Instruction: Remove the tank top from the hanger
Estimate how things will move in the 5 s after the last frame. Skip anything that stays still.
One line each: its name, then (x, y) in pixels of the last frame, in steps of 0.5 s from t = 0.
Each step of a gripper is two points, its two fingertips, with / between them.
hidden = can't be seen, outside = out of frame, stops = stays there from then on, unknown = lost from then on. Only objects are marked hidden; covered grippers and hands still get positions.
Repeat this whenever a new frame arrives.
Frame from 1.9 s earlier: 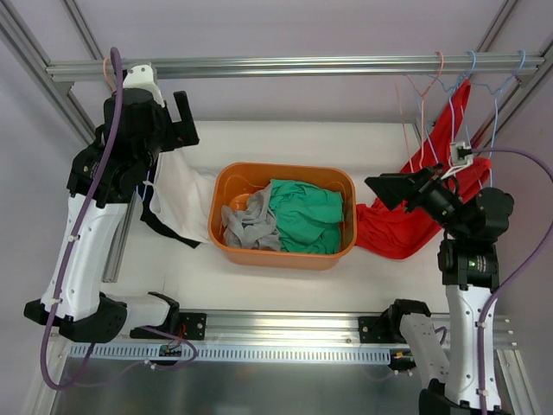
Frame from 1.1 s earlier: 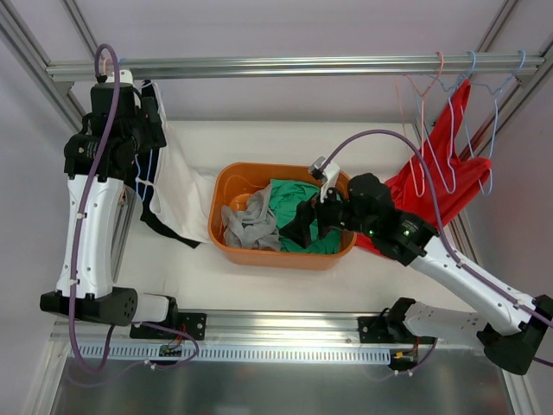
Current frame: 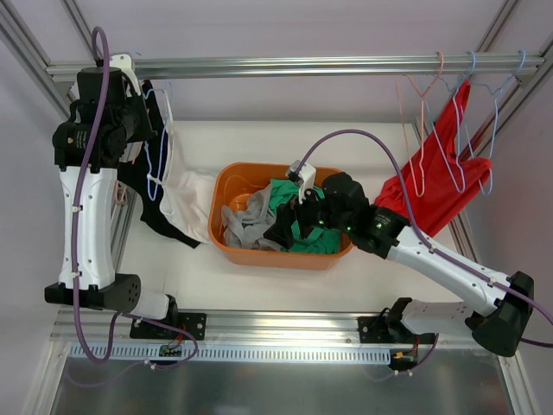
white tank top: (183, 188) (185, 194) (188, 210) (189, 233) (188, 238) (188, 238) (190, 235) (197, 234) (203, 233) (201, 257) (200, 259)
blue wire hanger: (150, 132) (157, 155) (165, 190) (170, 228) (169, 235) (168, 233) (168, 231) (174, 177) (180, 120) (105, 101) (130, 139)
robot's left gripper: (147, 124)/(148, 124) (145, 126)/(146, 126) (154, 203)/(155, 203) (161, 243)/(161, 243) (158, 241)/(159, 241) (157, 240)/(158, 240) (158, 240)/(158, 240) (149, 224)/(149, 224) (169, 150)/(169, 150) (109, 141)/(110, 141) (131, 178)/(132, 178)
robot's right gripper: (264, 234)/(282, 215) (264, 232)/(281, 212) (242, 219)/(255, 198) (191, 190)/(198, 179) (188, 194)/(194, 186) (193, 189)/(193, 189) (206, 167)/(206, 167) (213, 137)/(213, 137) (206, 205)/(206, 205) (187, 266)/(187, 266) (186, 295)/(195, 267)

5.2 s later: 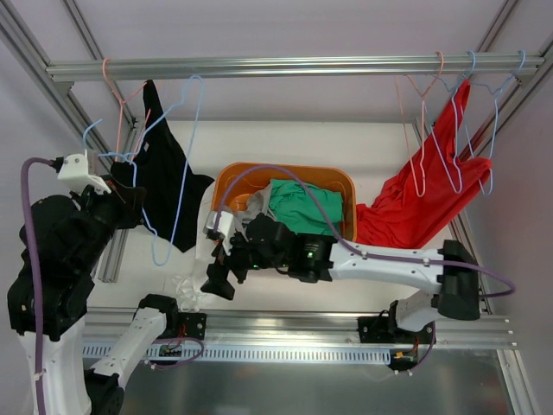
blue wire hanger: (159, 166) (154, 150) (161, 135) (168, 123) (168, 125) (165, 124) (172, 122) stops
robot's left gripper: (143, 187)/(143, 187) (145, 159)/(146, 158) (162, 118)/(163, 118) (164, 126)/(165, 126) (164, 129)/(165, 129) (162, 124)/(163, 124) (168, 125)/(169, 125) (155, 129)/(173, 128) (109, 150)/(153, 142) (54, 215)/(98, 204) (64, 211)/(108, 201)
robot's right gripper: (201, 289)/(212, 256) (209, 279)/(222, 245) (213, 280)/(226, 247) (214, 287)/(225, 255) (213, 288)/(224, 256) (215, 290)/(226, 258) (217, 292)/(228, 260) (216, 294)/(226, 262) (199, 286)/(207, 253) (185, 289)/(188, 256) (200, 300)/(198, 270)

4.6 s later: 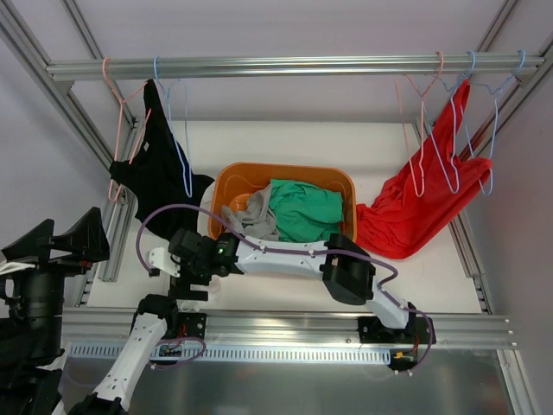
white tank top: (200, 259) (200, 259) (199, 260) (190, 260) (182, 239) (222, 190) (278, 174) (281, 195) stops
robot's left gripper: (50, 217)/(94, 206) (65, 210)/(110, 201) (50, 217)/(96, 209) (47, 221)/(93, 214) (49, 222)/(95, 214) (73, 212)/(117, 207) (105, 170)/(147, 161) (74, 149)/(119, 132) (74, 127)/(116, 112) (96, 141)/(133, 130) (115, 143)/(131, 138)
robot's right gripper: (192, 296)/(192, 264) (203, 300)/(201, 274) (195, 292)/(195, 292) (181, 287)/(181, 286) (168, 246)/(168, 245) (242, 134)/(242, 134) (277, 175)/(282, 170) (287, 182)/(308, 164) (287, 218)/(303, 200) (288, 244)/(299, 219) (286, 250)/(296, 225)

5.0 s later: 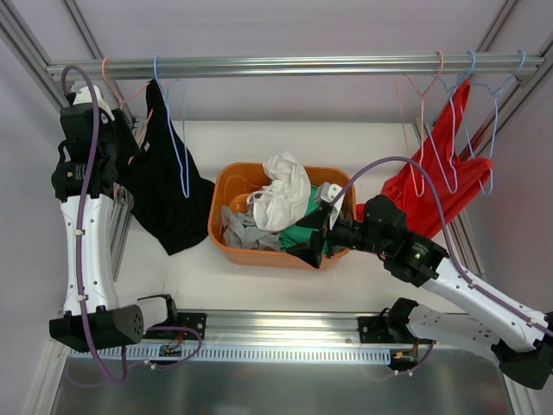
black tank top: (162, 183) (167, 184) (168, 184) (166, 185) (168, 202) (173, 229) (175, 246) stops
pink wire hanger: (129, 126) (131, 128) (127, 123) (126, 123) (127, 172) (138, 216) (144, 242) (139, 246) stops
robot's left gripper: (115, 145)/(132, 139) (125, 136)/(129, 135) (130, 131)/(131, 131) (126, 123)/(127, 123) (127, 185)/(127, 184) (150, 248)/(151, 248) (149, 258)/(149, 258) (141, 263)/(142, 263) (140, 264)/(141, 264) stops
robot's right gripper: (286, 250)/(296, 224) (286, 251)/(295, 226) (287, 253)/(296, 227) (287, 253)/(297, 225) (278, 255)/(286, 226) (196, 240)/(202, 211) (148, 220)/(158, 192) (156, 219)/(167, 192) (156, 215)/(166, 186) (151, 194)/(156, 180) (154, 188)/(154, 188)

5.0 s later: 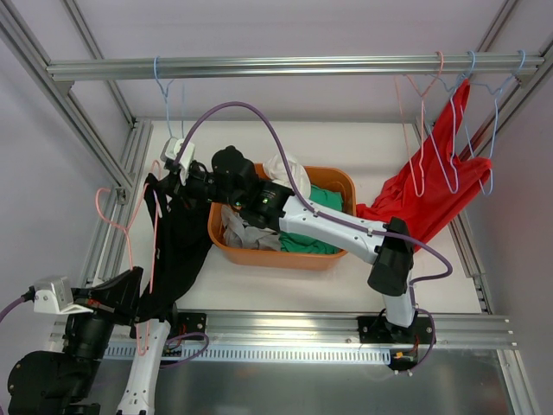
black tank top: (175, 245) (175, 236) (175, 237) (177, 242) (183, 246) (193, 257) (196, 264) stops
pink wire hanger: (137, 248) (140, 245) (135, 246) (115, 193) (130, 134) (119, 117) (114, 159) (136, 169) (145, 123) (151, 126) (156, 122)
robot's left gripper: (138, 266)/(139, 266) (142, 267)/(142, 267) (136, 271)/(136, 271) (120, 222)/(120, 222) (135, 164)/(135, 164) (125, 151)/(126, 151) (111, 184)/(112, 183) (139, 173)/(140, 173) (146, 127)/(146, 127) (149, 137)/(150, 137) (99, 172)/(139, 160)
robot's right gripper: (155, 187)/(155, 187) (156, 148)/(156, 148) (163, 150)/(163, 150) (173, 190)/(173, 190) (223, 257)/(223, 257) (229, 275)/(229, 275) (200, 307)/(206, 272) (212, 294)/(220, 256) (221, 299)/(228, 262) (220, 299)/(227, 262) (191, 289)/(199, 253)

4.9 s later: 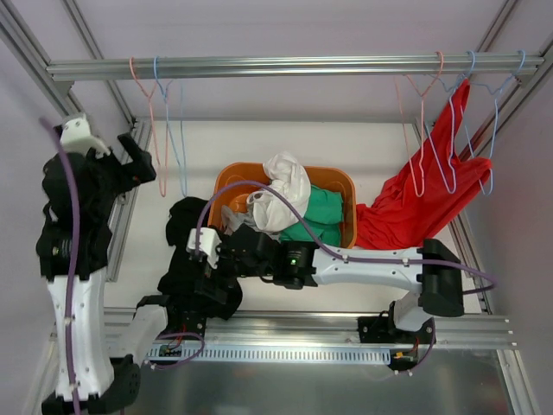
black tank top: (196, 265) (196, 265) (196, 265) (194, 264) (192, 276) (174, 278) (224, 210) (278, 171) (288, 214) (292, 214) (293, 214)
robot's left gripper: (109, 163)/(148, 152) (67, 232)/(103, 209) (83, 234)/(118, 212) (60, 242)/(100, 229) (68, 242)/(106, 230) (64, 245)/(103, 232) (74, 241)/(112, 228) (91, 234)/(128, 221) (98, 231)/(134, 218) (101, 230)/(138, 218) (130, 216)/(165, 208)
robot's right gripper: (196, 291)/(203, 255) (181, 283)/(185, 250) (188, 289)/(188, 259) (184, 278)/(184, 276) (182, 282)/(182, 281) (162, 260)/(162, 260) (234, 152)/(234, 151) (269, 163)/(269, 163) (280, 229)/(280, 228) (279, 231)/(301, 221) (327, 201)/(359, 187)

